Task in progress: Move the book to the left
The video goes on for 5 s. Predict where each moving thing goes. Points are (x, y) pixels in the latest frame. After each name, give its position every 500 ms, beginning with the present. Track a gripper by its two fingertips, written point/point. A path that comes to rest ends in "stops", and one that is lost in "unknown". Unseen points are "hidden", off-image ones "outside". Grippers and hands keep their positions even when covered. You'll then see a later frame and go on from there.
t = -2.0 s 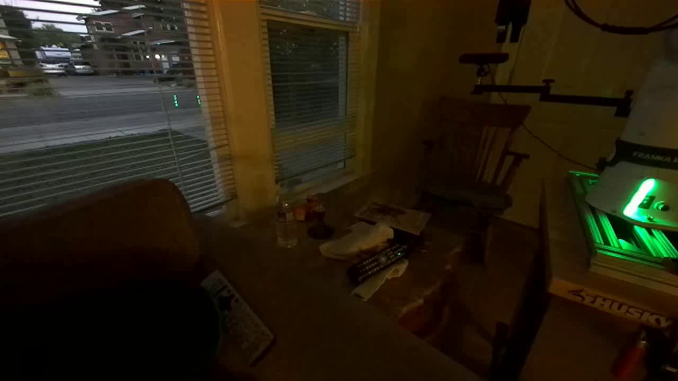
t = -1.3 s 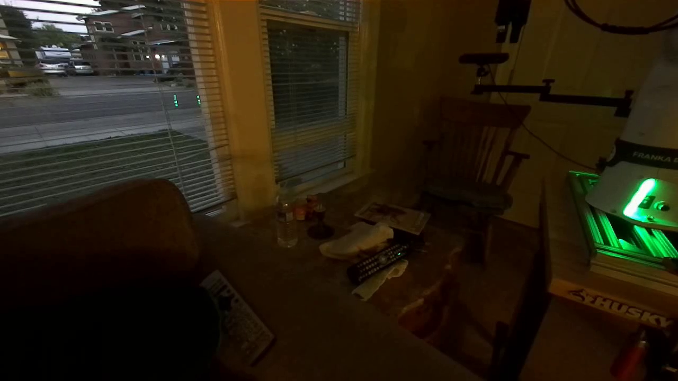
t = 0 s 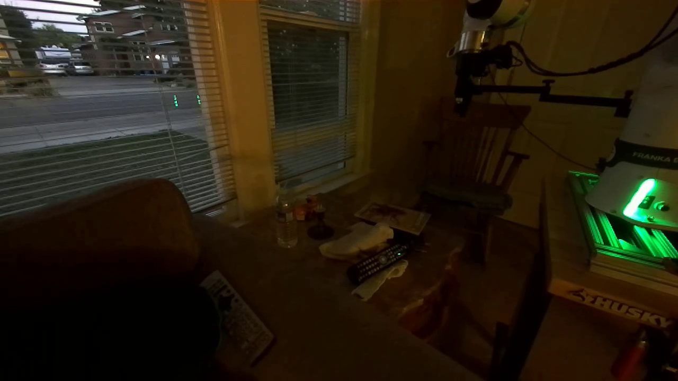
gripper: (462, 115)/(458, 112) (458, 117)/(455, 113) (433, 131)/(432, 125) (409, 145)/(412, 137) (397, 157)/(402, 149) (396, 158)/(400, 150) (391, 173)/(396, 165) (385, 181)/(389, 175) (380, 187)/(384, 181) (378, 192)/(382, 186) (374, 195)/(378, 190)

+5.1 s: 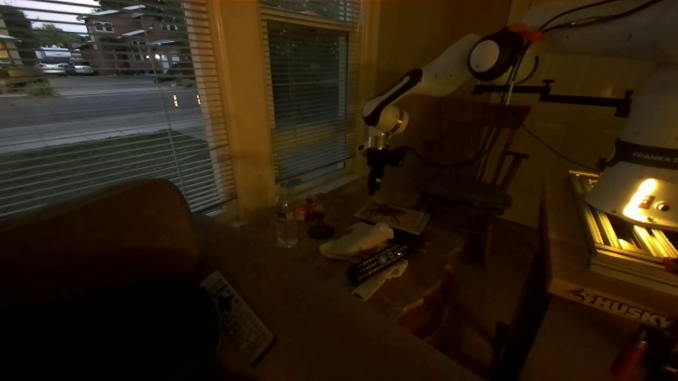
gripper: (373, 196)/(378, 191) (372, 198)/(377, 193) (374, 199)/(379, 194) (374, 199)/(379, 194) (375, 200)/(380, 196) (375, 201)/(380, 198) (375, 203)/(379, 200) (374, 203)/(377, 202) (374, 204)/(374, 203) (371, 204)/(372, 203) (365, 196)/(365, 196)

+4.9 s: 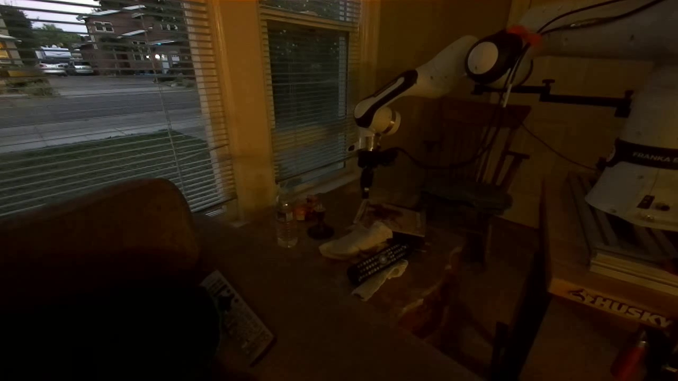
thin illustrated book: (390, 218) (379, 211) (383, 205) (388, 198) (388, 200) (387, 204) (376, 212) (365, 218) (358, 223) (353, 227) (349, 232)
gripper: (367, 199)/(367, 199) (360, 186)/(360, 186) (352, 173)/(352, 173) (365, 164)/(366, 163) (378, 157)/(379, 156) (373, 165)/(374, 164) (355, 176)/(356, 175) (341, 183)/(343, 183) (327, 189)/(328, 189) (324, 201)/(325, 201) (317, 213)/(318, 213)

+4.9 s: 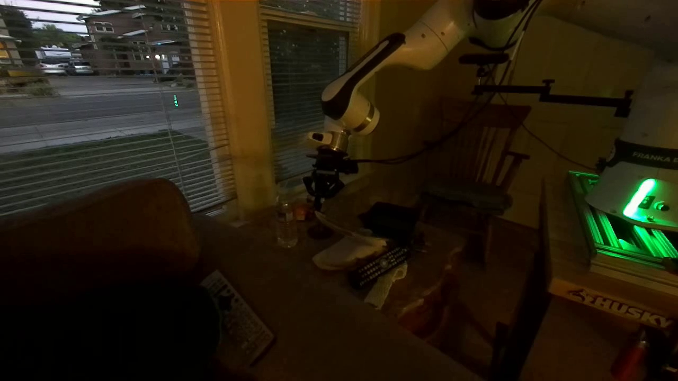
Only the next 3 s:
gripper: (317, 211)/(318, 211) (317, 223)/(325, 224) (313, 221)/(335, 226) (320, 195)/(343, 200) (330, 161)/(346, 169) (344, 134)/(353, 149) (344, 135)/(352, 149)

